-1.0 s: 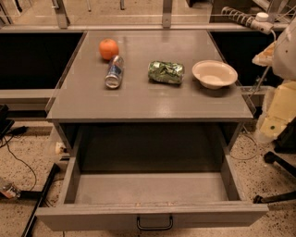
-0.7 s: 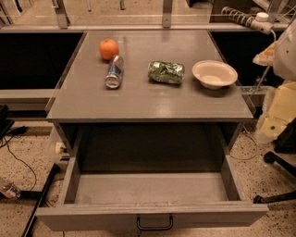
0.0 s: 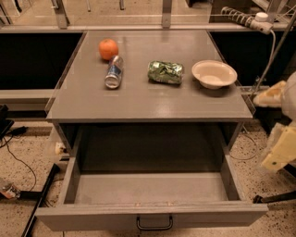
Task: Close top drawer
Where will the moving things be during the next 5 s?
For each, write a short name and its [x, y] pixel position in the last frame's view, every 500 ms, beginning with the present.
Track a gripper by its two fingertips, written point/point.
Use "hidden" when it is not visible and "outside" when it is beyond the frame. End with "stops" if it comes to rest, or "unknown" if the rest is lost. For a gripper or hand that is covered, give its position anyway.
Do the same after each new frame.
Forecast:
grey top drawer with black handle: [152, 175] [152, 175] [152, 175] [152, 175] [152, 175] [152, 174] [152, 171] [152, 169] [152, 168] [151, 162] [150, 144]
robot gripper with yellow fingers: [254, 101]/[260, 168] [251, 146]/[255, 180] [248, 181]/[250, 189] [241, 187]/[244, 195] [222, 203]/[223, 210] [208, 214]/[208, 220] [204, 214]/[204, 220] [205, 213]/[205, 219] [204, 212]/[205, 218] [205, 197]/[202, 232] [202, 169]/[198, 226]

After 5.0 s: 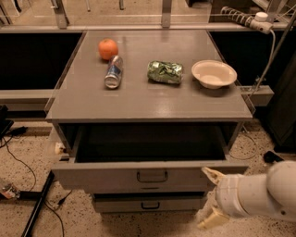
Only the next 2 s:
grey top drawer with black handle: [150, 144] [150, 137] [150, 136] [150, 132] [150, 128]
robot gripper with yellow fingers: [202, 169]/[198, 226] [187, 166]/[185, 192] [183, 164]/[182, 172] [185, 156]/[184, 186] [187, 149]/[186, 200]

